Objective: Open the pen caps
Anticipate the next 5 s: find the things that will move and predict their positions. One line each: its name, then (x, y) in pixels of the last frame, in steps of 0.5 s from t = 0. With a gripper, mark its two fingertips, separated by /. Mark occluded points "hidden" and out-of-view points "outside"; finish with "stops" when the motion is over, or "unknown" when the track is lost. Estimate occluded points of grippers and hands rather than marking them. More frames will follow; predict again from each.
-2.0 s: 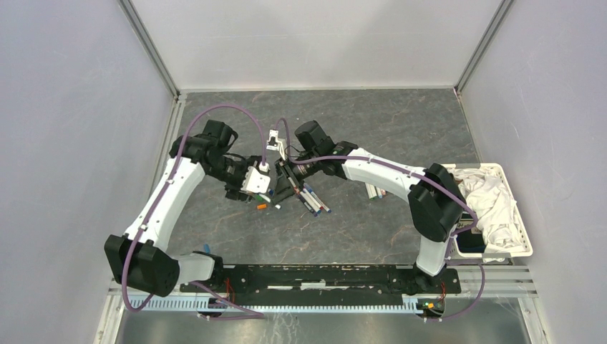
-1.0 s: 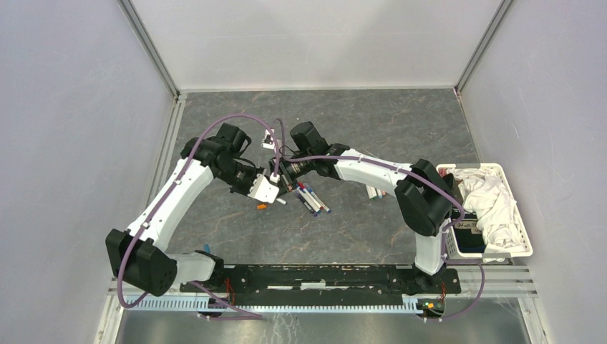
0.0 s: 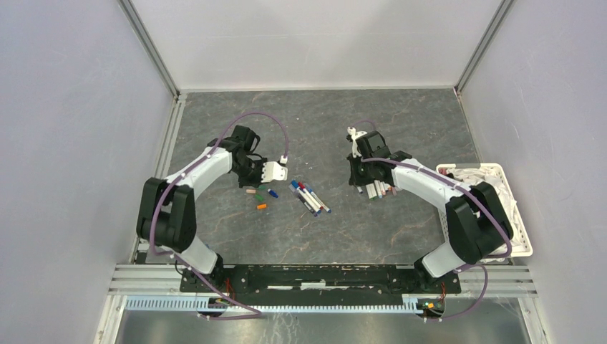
white marker with blue tip: (320, 201) (320, 201) (320, 201) (320, 201) (320, 201) (321, 200) (321, 198) (314, 200) (306, 203) stops
peach pen cap: (250, 191) (250, 191) (248, 200) (246, 204) stops
robot's left gripper: (258, 183)/(258, 185) (257, 179)/(257, 188) (260, 166)/(261, 183) (260, 145)/(264, 170) (248, 125)/(258, 152) (243, 117)/(256, 144) (252, 127)/(261, 155) (276, 164)/(272, 193) (284, 181)/(277, 201) (281, 194)/(280, 196) (280, 195)/(280, 196)
robot's right gripper: (352, 182)/(352, 182) (360, 184)/(361, 184) (360, 186)/(364, 185) (360, 183)/(365, 182) (319, 194)/(325, 190) (320, 199)/(324, 196) (327, 193)/(327, 193) (311, 185)/(311, 185) (298, 201)/(298, 201) (295, 201)/(295, 201) (284, 207)/(285, 206)

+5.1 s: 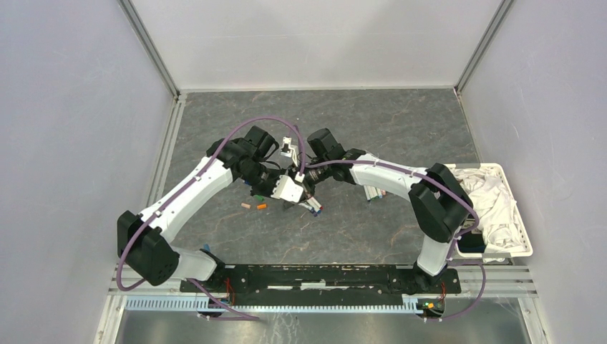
white marker with blue tip: (302, 203) (306, 194) (314, 186) (317, 181) (320, 182) (315, 188) (312, 195) (310, 199) (311, 197) (310, 195) (306, 199)
light blue pen cap: hidden hidden hidden hidden (306, 177) (302, 183) (297, 190) hidden hidden hidden hidden
robot's left gripper: (280, 195)/(279, 196) (291, 182)/(291, 183) (294, 174)/(293, 175) (297, 171)/(297, 172) (297, 169)/(296, 170) (285, 181)/(285, 182) (263, 168)/(257, 197) (286, 187)/(277, 211) (289, 191)/(285, 203) (290, 193)/(289, 196) (287, 197)/(286, 200)
robot's right gripper: (284, 206)/(284, 206) (298, 195)/(298, 194) (302, 187)/(303, 186) (308, 184)/(309, 182) (311, 182)/(312, 181) (306, 190)/(307, 188) (314, 204)/(314, 203) (306, 202)/(307, 201) (300, 199)/(301, 199) (299, 200)/(299, 199) (285, 206)/(287, 205)

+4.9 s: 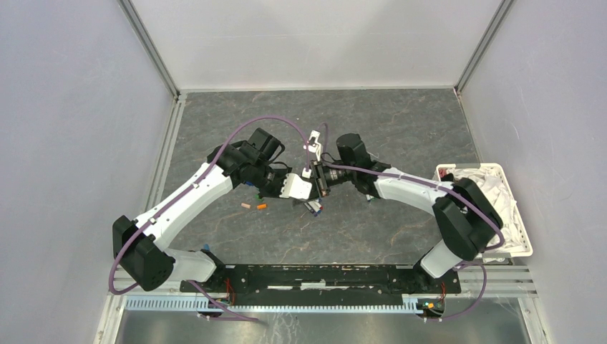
white marker with blue tip: (307, 197) (302, 204) (297, 202) (328, 221) (314, 214) (304, 208) (300, 205) (294, 208) (299, 204) (323, 231) (306, 214)
light blue pen cap: hidden hidden hidden (310, 215) (295, 206) hidden hidden hidden hidden (300, 223) hidden
robot's left gripper: (289, 195)/(288, 197) (284, 200)/(282, 203) (277, 199)/(276, 202) (258, 180)/(258, 180) (283, 183)/(273, 207) (285, 198)/(280, 209) (281, 201)/(280, 204) (275, 202)/(274, 204) (271, 185)/(270, 188) (277, 186)/(270, 198) (288, 196)/(279, 216)
robot's right gripper: (294, 203)/(295, 202) (281, 206)/(281, 206) (276, 206)/(276, 206) (320, 232)/(320, 232) (294, 214)/(294, 214) (280, 207)/(280, 207) (278, 209)/(278, 209) (273, 209)/(273, 209) (292, 208)/(292, 208) (303, 227)/(303, 226) (286, 214)/(286, 214)

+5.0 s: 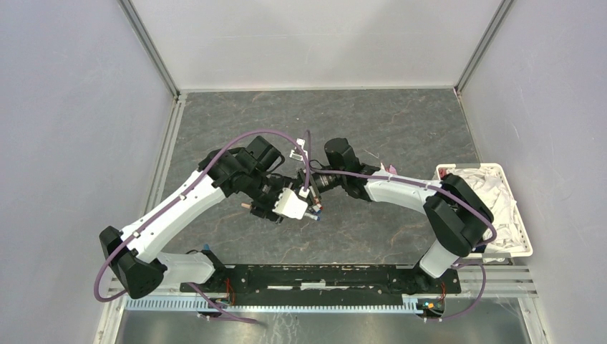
white marker with blue tip: (306, 214) (302, 211) (295, 211) (296, 208) (307, 205) (343, 222) (352, 204) (362, 193) stops
robot's left gripper: (288, 196)/(278, 217) (283, 203)/(282, 205) (276, 204)/(275, 206) (270, 198)/(269, 201) (289, 185)/(287, 186) (239, 159)/(238, 161) (259, 168)/(258, 170) (257, 188)/(257, 190) (258, 190)/(259, 196) (261, 175)/(265, 196) (260, 143)/(268, 168)
robot's right gripper: (287, 214)/(287, 214) (281, 212)/(281, 212) (274, 215)/(274, 215) (269, 209)/(269, 209) (294, 199)/(294, 199) (333, 236)/(334, 236) (333, 207)/(334, 207) (355, 186)/(355, 186) (369, 179)/(370, 178) (374, 175)/(376, 174) (371, 175)/(376, 174)

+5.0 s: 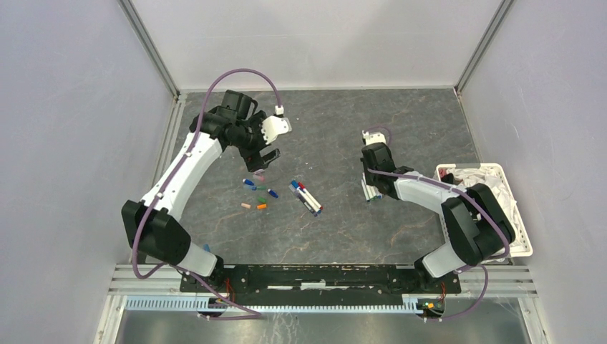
white marker with red tip: (312, 198) (312, 198) (312, 198) (312, 198) (313, 198) (314, 198) (315, 196) (315, 196) (318, 195) (311, 196) (296, 201)
red pen cap: (302, 185) (302, 185) (302, 185) (302, 185) hidden hidden hidden (304, 183) (306, 183) (296, 185) (277, 191)
robot's left gripper: (258, 141)/(267, 166) (239, 123)/(255, 147) (240, 120)/(257, 144) (233, 126)/(251, 148) (226, 143)/(245, 160) (229, 145)/(247, 163) (231, 148)/(248, 165) (232, 149)/(249, 166) (232, 150)/(249, 167) (247, 157)/(257, 178) (273, 176)/(271, 201)
robot's right gripper: (372, 174)/(375, 174) (377, 180)/(377, 180) (370, 174)/(375, 173) (324, 186)/(343, 177) (308, 196)/(320, 188) (309, 195)/(316, 190) (310, 187)/(315, 183) (313, 189)/(317, 186) (315, 193)/(319, 190) (317, 188)/(317, 188) (292, 198)/(292, 198)

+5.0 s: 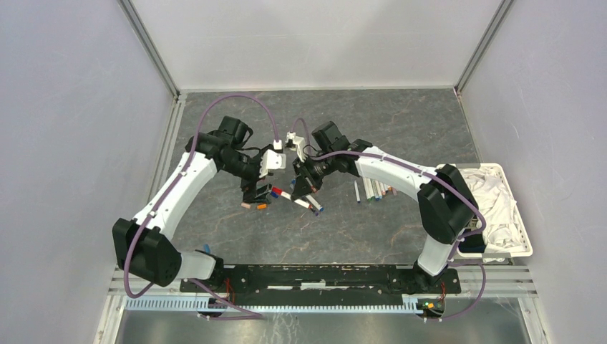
white marker with red tip: (296, 201) (293, 204) (295, 200) (299, 200) (332, 204) (355, 190) (363, 189) (364, 191) (361, 196) (361, 196) hidden
red pen cap: (277, 191) (274, 195) (276, 194) (275, 194) hidden hidden hidden hidden (247, 194) stops
robot's left gripper: (273, 175)/(271, 201) (275, 190)/(272, 204) (275, 197)/(275, 198) (275, 194)/(275, 195) (250, 178)/(250, 179) (250, 193)/(250, 194) (249, 188)/(251, 198) (254, 172)/(256, 183) (253, 174)/(256, 186) (252, 163)/(255, 175) (243, 152)/(253, 174)
robot's right gripper: (292, 197)/(292, 197) (288, 201)/(288, 201) (284, 205)/(286, 201) (283, 203)/(283, 203) (318, 209)/(319, 209) (348, 184)/(349, 184) (358, 181)/(360, 181) (360, 183)/(363, 182) (361, 185)/(366, 184) (342, 182)/(351, 178) (317, 200)/(324, 194)

